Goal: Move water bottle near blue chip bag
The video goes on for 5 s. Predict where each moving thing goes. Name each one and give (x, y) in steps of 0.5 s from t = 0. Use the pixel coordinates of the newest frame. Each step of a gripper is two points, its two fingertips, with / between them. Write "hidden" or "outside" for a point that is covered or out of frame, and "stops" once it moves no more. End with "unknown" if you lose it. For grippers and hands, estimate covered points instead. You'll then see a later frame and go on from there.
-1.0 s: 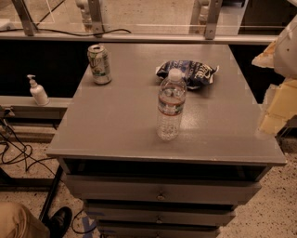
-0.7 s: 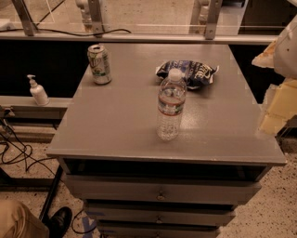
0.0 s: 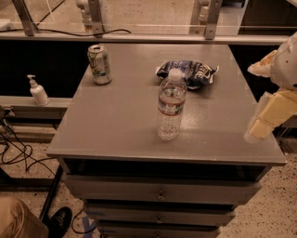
clear plastic water bottle: (171, 106) (171, 106) (171, 106) (169, 108) (168, 109) (161, 114) (169, 108) (178, 100) (186, 93) (213, 67) (246, 53)
robot gripper with yellow fingers: (249, 139)/(248, 69) (224, 140)/(233, 81) (194, 133)/(208, 84) (175, 125)/(187, 86) (155, 117)/(166, 87) (150, 111)/(157, 92) (158, 105)/(164, 86) (167, 96)/(173, 78) (174, 87)/(181, 69) (202, 62)/(210, 46) (234, 46)/(242, 31)

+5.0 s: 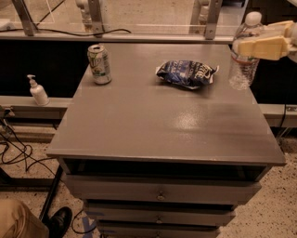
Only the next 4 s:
clear plastic water bottle: (246, 53) (250, 55) (244, 61) (239, 65) (233, 69) stops
robot gripper with yellow fingers: (234, 46)/(242, 31) (241, 48)/(247, 34) (236, 54)/(242, 42) (231, 58)/(237, 47) (226, 61)/(232, 51) (226, 62)/(232, 51) (225, 64)/(232, 51) (223, 72)/(239, 51) (228, 75)/(255, 53)

